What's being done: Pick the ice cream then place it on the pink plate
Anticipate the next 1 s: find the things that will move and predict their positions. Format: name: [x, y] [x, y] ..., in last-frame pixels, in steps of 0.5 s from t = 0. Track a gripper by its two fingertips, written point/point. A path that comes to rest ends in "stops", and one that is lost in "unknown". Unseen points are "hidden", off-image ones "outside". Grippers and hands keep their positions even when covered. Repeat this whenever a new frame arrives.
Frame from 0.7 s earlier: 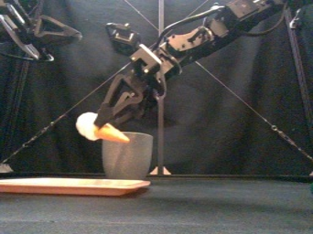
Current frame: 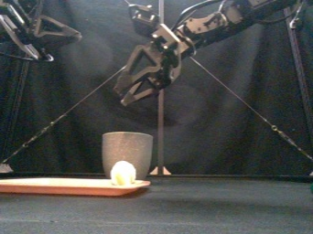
toy ice cream cone: [123, 173] [129, 173] [130, 173]
right gripper: [116, 91]/[123, 104] [176, 47]/[175, 63] [237, 17]/[223, 39]

